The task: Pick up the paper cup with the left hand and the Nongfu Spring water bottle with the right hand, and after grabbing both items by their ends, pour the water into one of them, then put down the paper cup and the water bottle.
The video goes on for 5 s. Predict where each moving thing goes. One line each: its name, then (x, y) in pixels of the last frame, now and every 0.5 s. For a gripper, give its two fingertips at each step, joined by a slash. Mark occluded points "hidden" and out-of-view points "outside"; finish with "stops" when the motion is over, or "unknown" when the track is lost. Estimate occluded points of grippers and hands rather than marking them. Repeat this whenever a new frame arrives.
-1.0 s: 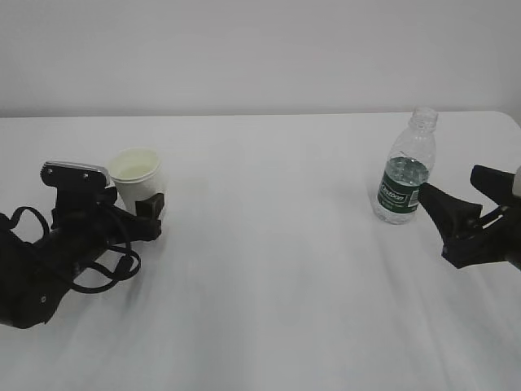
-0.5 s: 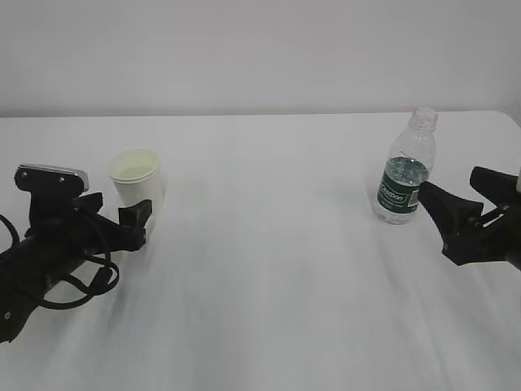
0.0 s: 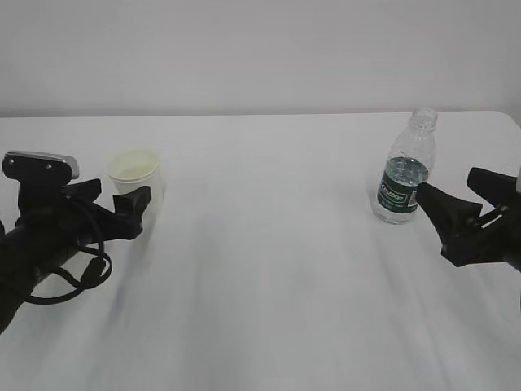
robot's left gripper: (109, 186)/(149, 191) (101, 149)/(141, 153) (80, 123)/(124, 126) (49, 115)/(96, 116) outside/(47, 115) outside outside outside stops
robot's right gripper: (421, 191)/(466, 176) (432, 139)/(481, 124) (458, 92)/(511, 76) (518, 84)/outside outside outside outside stops

